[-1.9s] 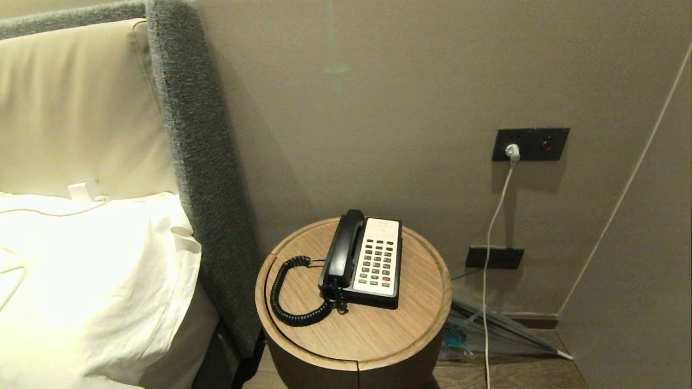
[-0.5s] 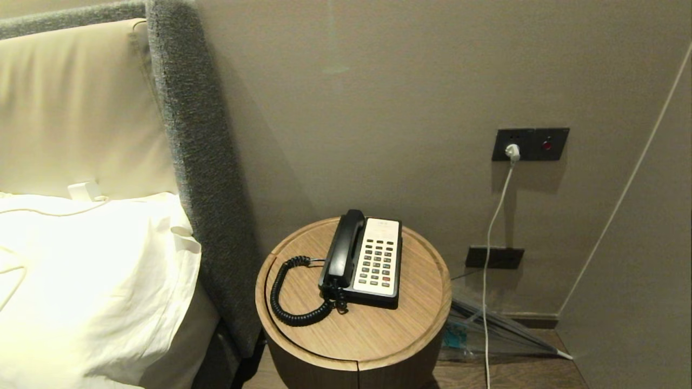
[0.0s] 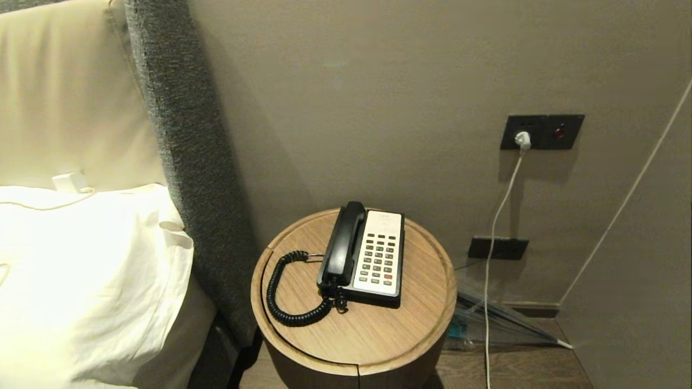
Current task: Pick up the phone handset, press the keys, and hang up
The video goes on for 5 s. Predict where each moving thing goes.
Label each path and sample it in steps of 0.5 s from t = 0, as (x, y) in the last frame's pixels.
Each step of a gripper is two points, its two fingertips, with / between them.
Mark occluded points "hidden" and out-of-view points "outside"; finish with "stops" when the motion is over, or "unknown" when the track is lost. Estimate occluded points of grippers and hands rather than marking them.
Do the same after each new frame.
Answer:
robot's left gripper: outside outside outside outside outside outside outside (112, 196)/(115, 197) (239, 193)/(242, 193) (262, 211)/(310, 229) (276, 217)/(347, 250)

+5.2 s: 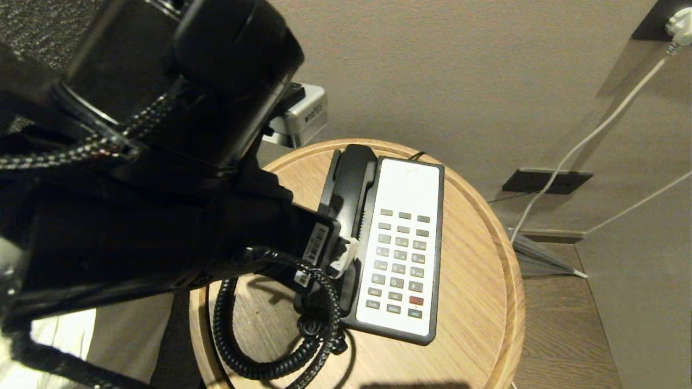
black phone handset: (342, 230) (342, 230) (342, 230) (342, 230) (342, 230) (340, 231) (334, 230) (312, 217) (241, 207) (118, 236) (81, 234)
robot's left gripper: (284, 212)/(362, 247) (300, 217)/(386, 256) (306, 229)/(392, 262) (297, 217)/(384, 248) (298, 217)/(384, 246) (318, 224)/(363, 239) (323, 227)/(355, 238) (302, 212)/(336, 221) (230, 169)/(266, 168) (106, 215)/(125, 189) outside

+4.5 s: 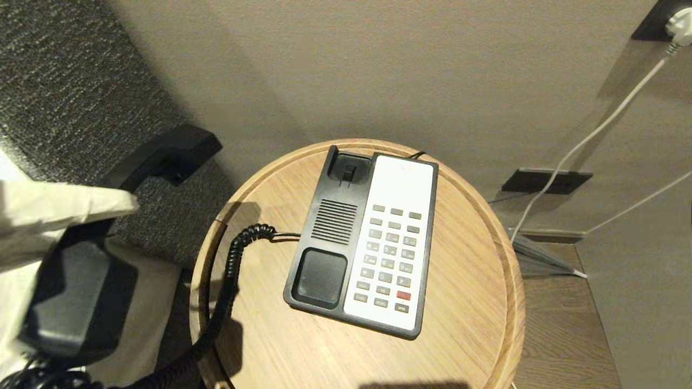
black phone handset: (109, 238) (79, 233) (48, 229) (19, 225) (18, 225) (18, 230) (12, 231) (10, 234) (9, 237) (7, 240) (5, 244)
robot's left gripper: (97, 223)/(114, 196) outside outside outside outside outside outside outside outside outside outside
robot's right gripper: outside outside outside (638, 282)/outside outside (473, 193)/(475, 192) (422, 211)/(424, 210) (422, 233)/(424, 233) (420, 238)/(422, 238) (416, 242)/(418, 242) (411, 244)/(412, 243)

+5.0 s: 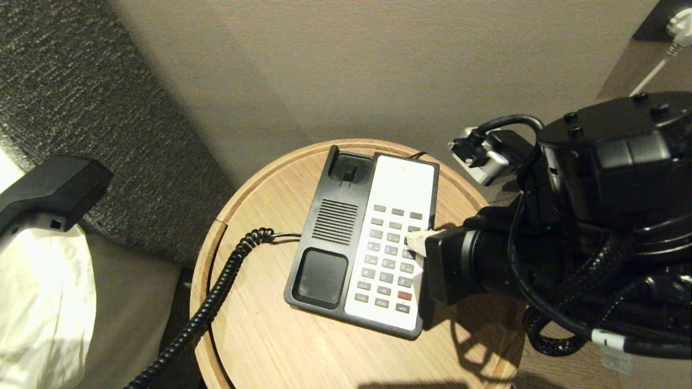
black phone handset: (5, 244) (5, 246) (5, 247) (5, 249) (6, 250) (7, 254) (5, 256) (5, 263) (5, 271) stops
robot's right gripper: (411, 244)/(412, 243) (414, 254)/(415, 253) (423, 248)/(425, 247) (422, 248)/(424, 247) (418, 252)/(419, 251) (414, 255)/(415, 255) (415, 263)/(417, 263) (411, 262)/(413, 261) (411, 250)/(413, 249) (410, 252)/(411, 252) (407, 268)/(409, 267)

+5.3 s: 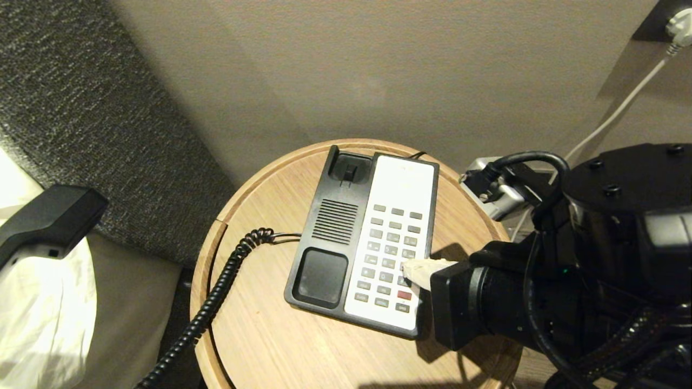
black phone handset: (3, 273) (3, 274) (2, 274) (2, 274) (3, 279) (2, 281) (2, 279) (3, 283) (3, 289) (4, 293) (4, 297)
robot's right gripper: (407, 271)/(408, 270) (407, 274)/(408, 274) (408, 272)/(410, 271) (407, 261)/(409, 260) (410, 273)/(412, 273) (407, 281)/(409, 281) (409, 286)/(410, 286) (408, 288)/(410, 287) (407, 282)/(408, 281) (400, 297)/(402, 296) (408, 313)/(410, 312)

